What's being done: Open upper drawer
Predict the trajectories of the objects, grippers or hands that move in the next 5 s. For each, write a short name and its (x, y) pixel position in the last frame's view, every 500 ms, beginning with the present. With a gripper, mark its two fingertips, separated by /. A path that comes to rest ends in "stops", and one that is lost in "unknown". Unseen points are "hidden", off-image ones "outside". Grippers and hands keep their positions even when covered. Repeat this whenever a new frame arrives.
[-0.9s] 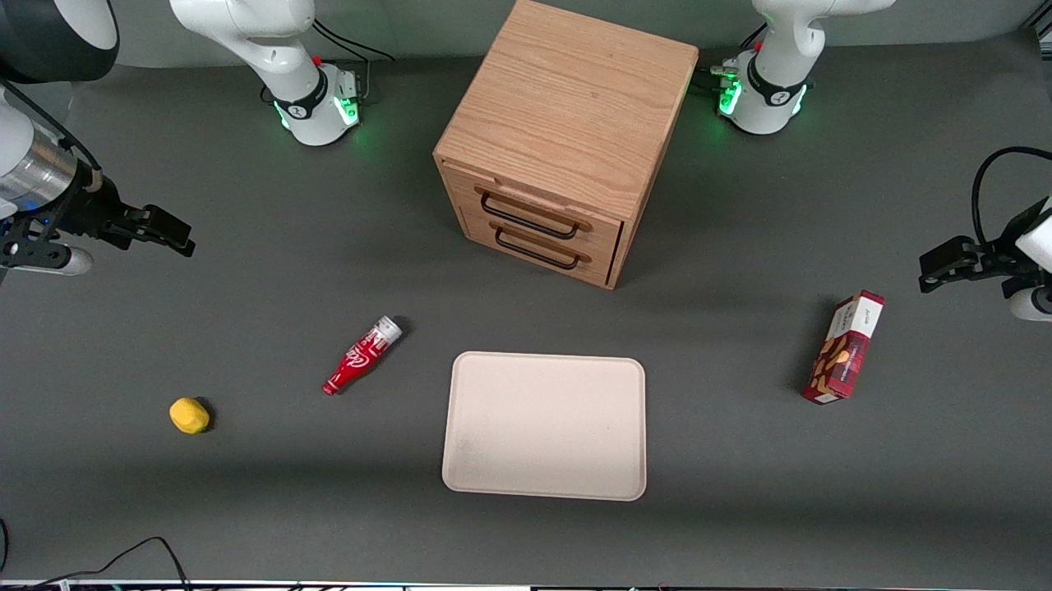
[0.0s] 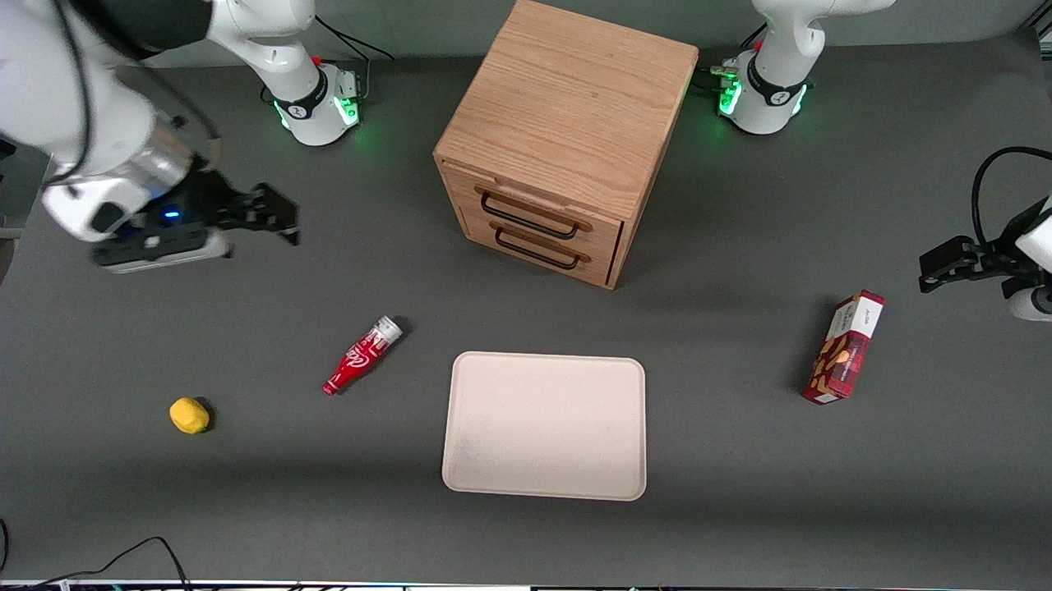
upper wooden drawer with black handle: (557, 146) (557, 146) (557, 146) (557, 146) (557, 146) (555, 152) (549, 167) (535, 198) (519, 236) (508, 262) (505, 267)
gripper: (231, 252)/(292, 241) (384, 228)/(440, 198) (475, 214)/(521, 176) (501, 250)/(536, 208) (506, 259)/(536, 216) (500, 266)/(525, 221) (490, 289)/(513, 244) (466, 327)/(490, 280) (439, 372)/(464, 323) (419, 402)/(447, 352) (414, 412)/(444, 363)

